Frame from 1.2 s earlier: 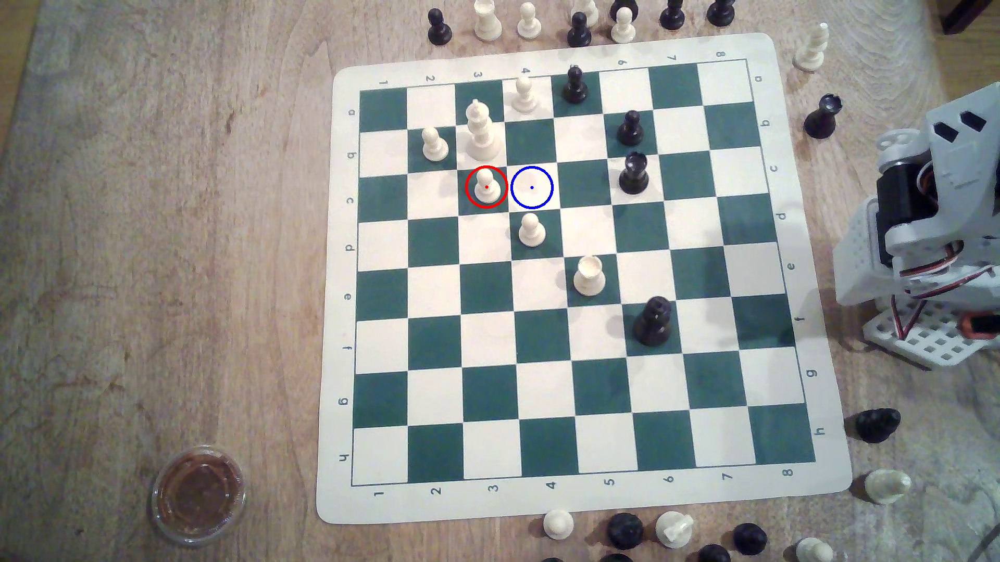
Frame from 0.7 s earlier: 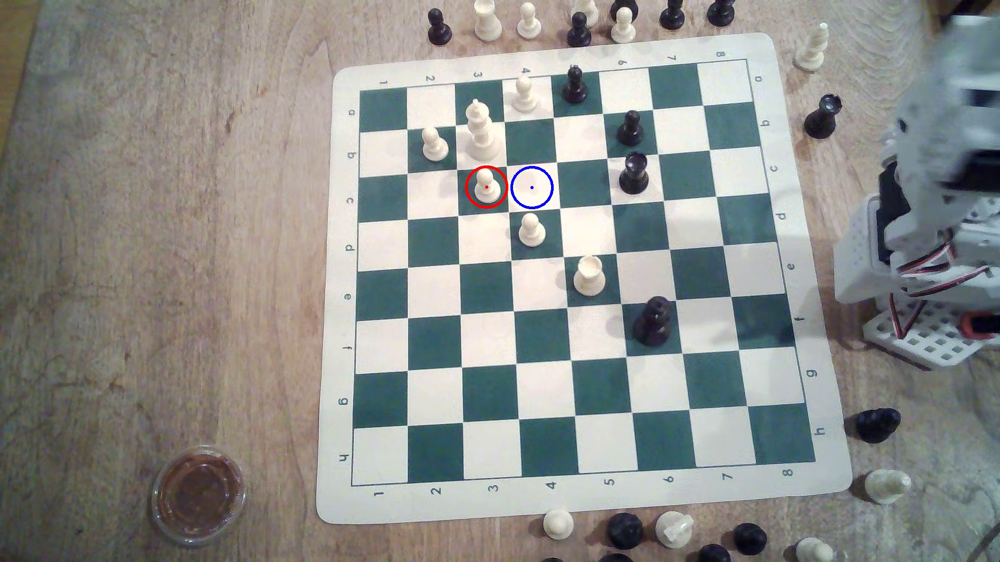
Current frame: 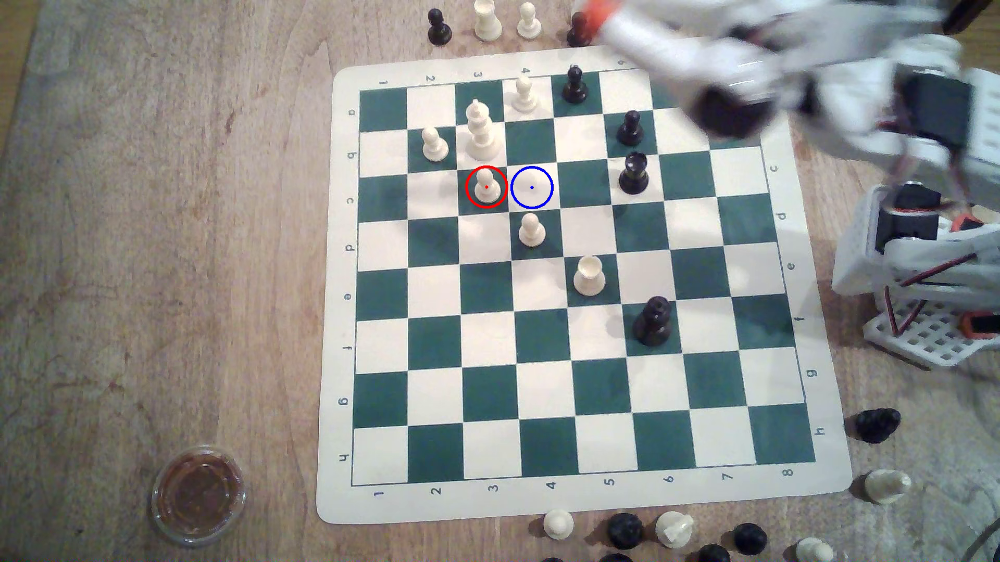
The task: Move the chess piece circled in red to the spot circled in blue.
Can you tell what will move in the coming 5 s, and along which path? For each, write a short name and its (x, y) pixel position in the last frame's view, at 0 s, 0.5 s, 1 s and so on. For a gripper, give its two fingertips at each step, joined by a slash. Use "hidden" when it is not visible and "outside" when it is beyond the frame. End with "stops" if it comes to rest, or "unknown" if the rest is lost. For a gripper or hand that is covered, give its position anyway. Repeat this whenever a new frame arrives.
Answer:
gripper: (543, 37)/(543, 37) (527, 121)/(528, 120) (508, 151)/(514, 142) (502, 192)/(513, 175) (505, 206)/(513, 189) (496, 193)/(505, 176) (484, 193)/(492, 178) (487, 198)/(491, 190) (472, 186)/(476, 178) (521, 188)/(523, 180) (536, 191)/(539, 184)

